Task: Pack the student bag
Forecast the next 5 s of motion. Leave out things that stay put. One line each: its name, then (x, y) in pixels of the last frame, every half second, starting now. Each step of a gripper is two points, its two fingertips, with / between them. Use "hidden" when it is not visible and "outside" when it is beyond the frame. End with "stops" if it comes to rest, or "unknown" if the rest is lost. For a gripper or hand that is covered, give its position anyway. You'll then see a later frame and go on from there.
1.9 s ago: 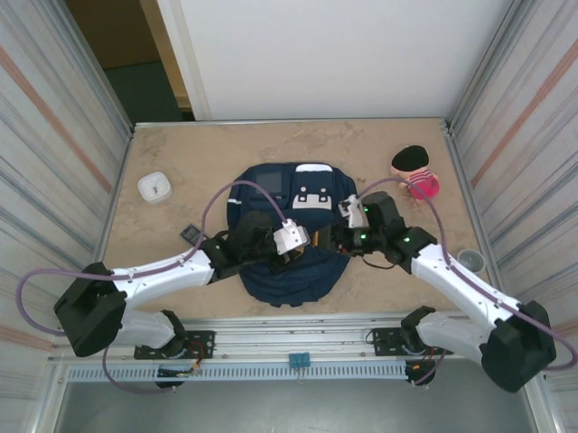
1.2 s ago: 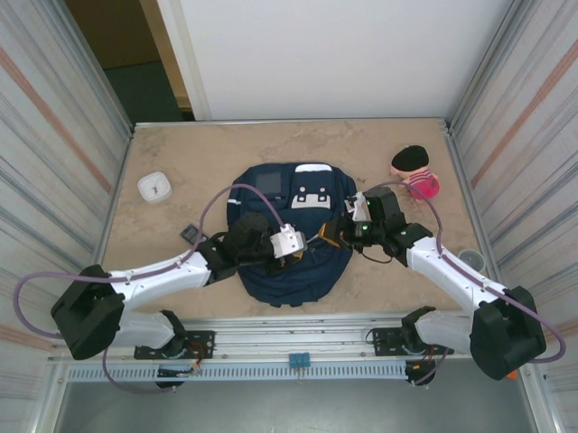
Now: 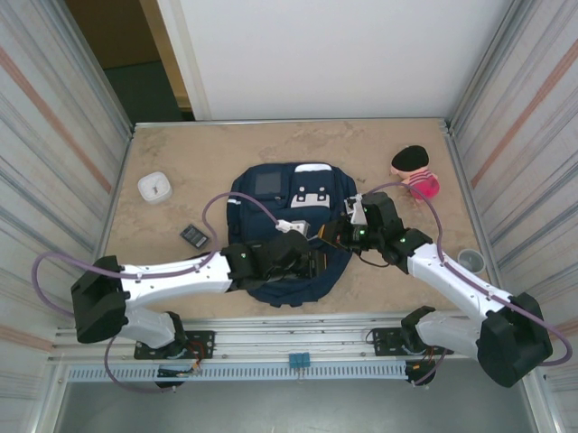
navy blue backpack: (292, 231) (295, 231) (298, 230) (301, 229) stops
small dark card case: (194, 236) (194, 236) (194, 236) (194, 236) hidden (194, 236) (194, 236) (194, 236) (194, 237) (211, 238) (221, 238)
robot's left gripper: (308, 258)/(321, 258) (300, 254)/(302, 254) (267, 249)/(269, 249) (274, 248)/(275, 248) (254, 232)/(256, 232) (208, 229)/(230, 219) (182, 243)/(206, 228) (183, 243)/(204, 229) (188, 243)/(202, 232) (207, 241)/(215, 227) (219, 241)/(224, 225)
robot's right gripper: (319, 234)/(320, 235) (330, 229)/(331, 230) (329, 215)/(343, 216) (294, 254)/(301, 237) (299, 237)/(299, 236) (298, 238)/(305, 220) (284, 238)/(294, 220) (282, 240)/(291, 223) (282, 239)/(291, 223) (272, 241)/(285, 232) (238, 249)/(252, 241)

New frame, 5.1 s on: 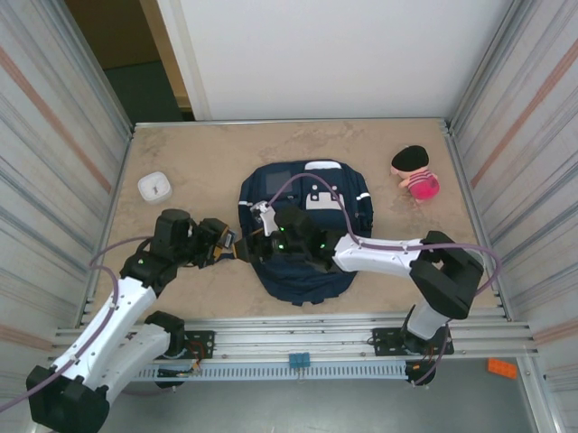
navy blue backpack: (305, 229) (305, 229) (305, 229) (305, 229) (305, 229) (305, 229) (307, 230) (309, 232) (312, 234) (315, 237) (316, 238)
small dark card case: (222, 238) (225, 239) (285, 212) (355, 213) (364, 219) (368, 228) (338, 253) (326, 244) (320, 233) (321, 236) (324, 238)
robot's left gripper: (220, 242)/(225, 226) (222, 244)/(226, 228) (220, 222)/(243, 210) (290, 230)/(304, 261) (292, 230)/(299, 251) (292, 219)/(293, 221) (300, 211)/(301, 212) (304, 215)/(305, 216) (305, 213)/(307, 215) (306, 214)/(308, 215) (308, 218)/(310, 219)
robot's right gripper: (233, 246)/(246, 239) (226, 238)/(229, 237) (284, 219)/(286, 218) (367, 212)/(369, 213) (367, 221)/(369, 222) (376, 228)/(378, 229) (347, 257)/(349, 258) (317, 234)/(319, 237) (331, 224)/(338, 234) (339, 248)/(343, 253) (326, 229)/(336, 238)

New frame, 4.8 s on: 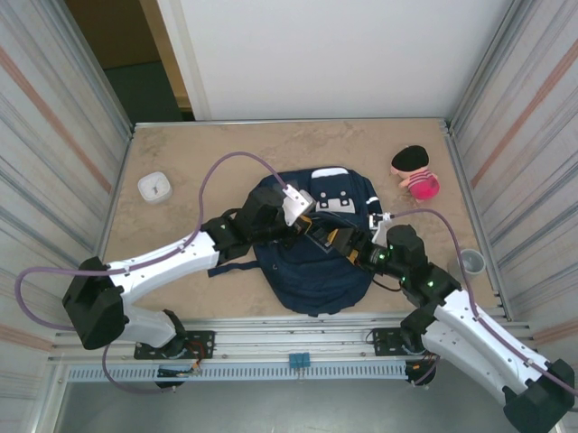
navy blue backpack: (316, 238) (317, 237) (323, 231) (325, 228) (325, 228) (325, 227) (324, 225) (323, 223) (318, 224) (311, 228) (305, 230)
small dark card case: (322, 237) (328, 238) (338, 232) (343, 231) hidden hidden hidden hidden hidden hidden hidden
robot's left gripper: (306, 216)/(308, 217) (312, 222)/(313, 224) (280, 213)/(295, 232) (285, 235)/(293, 253) (296, 248)/(296, 250) (304, 266)/(304, 267) (304, 263)/(312, 282) (292, 231)/(296, 261) (308, 243)/(308, 245) (304, 251)/(304, 253) (304, 247)/(304, 248)
robot's right gripper: (330, 237)/(340, 246) (329, 213)/(335, 222) (348, 206)/(351, 211) (346, 210)/(349, 215) (338, 229)/(343, 237) (330, 230)/(331, 232) (329, 226)/(330, 227) (340, 227)/(341, 228) (342, 221)/(343, 221) (339, 213)/(348, 217) (342, 249)/(356, 246)

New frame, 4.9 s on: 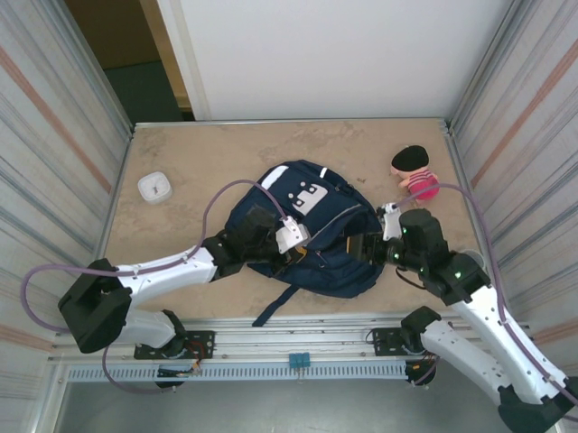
navy blue backpack: (305, 231) (305, 229) (305, 226) (304, 223) (303, 220) (303, 217) (302, 217) (302, 217) (299, 217) (294, 217) (292, 217)
robot's left gripper: (303, 246)/(304, 248) (304, 245)/(305, 247) (303, 237)/(304, 239) (291, 232)/(300, 245) (241, 245)/(262, 242) (243, 218)/(260, 209) (236, 231)/(250, 220) (266, 245)/(275, 235) (271, 234)/(272, 233) (250, 229)/(252, 228) (272, 212)/(288, 227)
robot's right gripper: (348, 240)/(362, 238) (316, 261)/(329, 254) (337, 243)/(338, 243) (346, 239)/(347, 239) (328, 256)/(329, 255) (303, 262)/(303, 262) (296, 256)/(296, 256) (294, 257)/(294, 257) (297, 254)/(298, 254) (327, 244)/(328, 244) (324, 247)/(324, 247)

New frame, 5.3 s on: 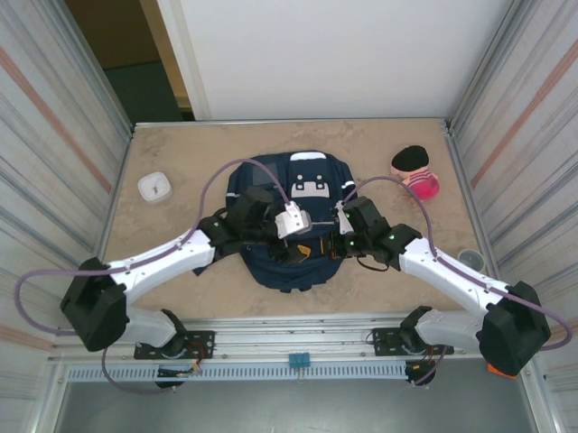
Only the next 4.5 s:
robot's left gripper: (300, 220)/(308, 247) (309, 230)/(309, 234) (305, 228)/(305, 230) (305, 235)/(305, 236) (281, 207)/(295, 229) (244, 227)/(268, 231) (188, 203)/(222, 206) (165, 224)/(198, 225) (179, 203)/(209, 207) (177, 201)/(207, 204)
robot's right gripper: (323, 246)/(323, 246) (325, 243)/(326, 243) (341, 226)/(341, 226) (338, 225)/(338, 225) (340, 209)/(352, 211) (317, 224)/(328, 226) (385, 187)/(415, 195) (386, 200)/(414, 204) stops

